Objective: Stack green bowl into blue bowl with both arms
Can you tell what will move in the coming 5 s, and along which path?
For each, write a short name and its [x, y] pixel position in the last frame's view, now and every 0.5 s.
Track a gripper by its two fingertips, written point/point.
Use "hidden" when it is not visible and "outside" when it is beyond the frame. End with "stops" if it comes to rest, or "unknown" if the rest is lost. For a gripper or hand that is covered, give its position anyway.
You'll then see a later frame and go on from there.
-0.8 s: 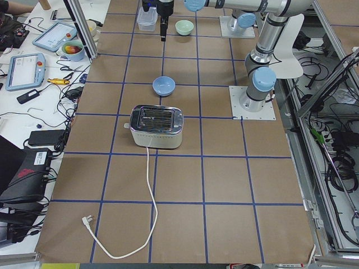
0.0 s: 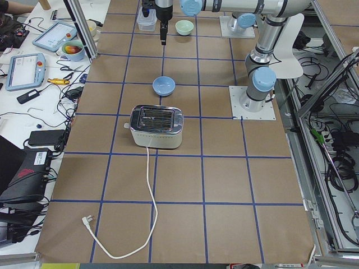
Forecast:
blue bowl: [164, 86] [164, 86] [164, 86] [164, 85] [163, 78] [162, 71] [166, 65] [170, 58] [172, 54] stops
right gripper: [163, 45]/[163, 41] [165, 59]/[165, 55] [166, 72]/[167, 68] [167, 81]/[168, 78] [165, 73]/[166, 70] [162, 65]/[163, 62] [165, 58]/[166, 55] [168, 51]/[169, 48] [167, 48]/[168, 45] [162, 49]/[163, 46] [163, 48]/[164, 44]

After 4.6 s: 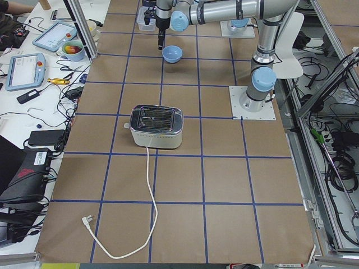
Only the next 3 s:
right gripper: [160, 49]/[162, 46] [164, 48]/[165, 44] [168, 46]/[168, 42] stops

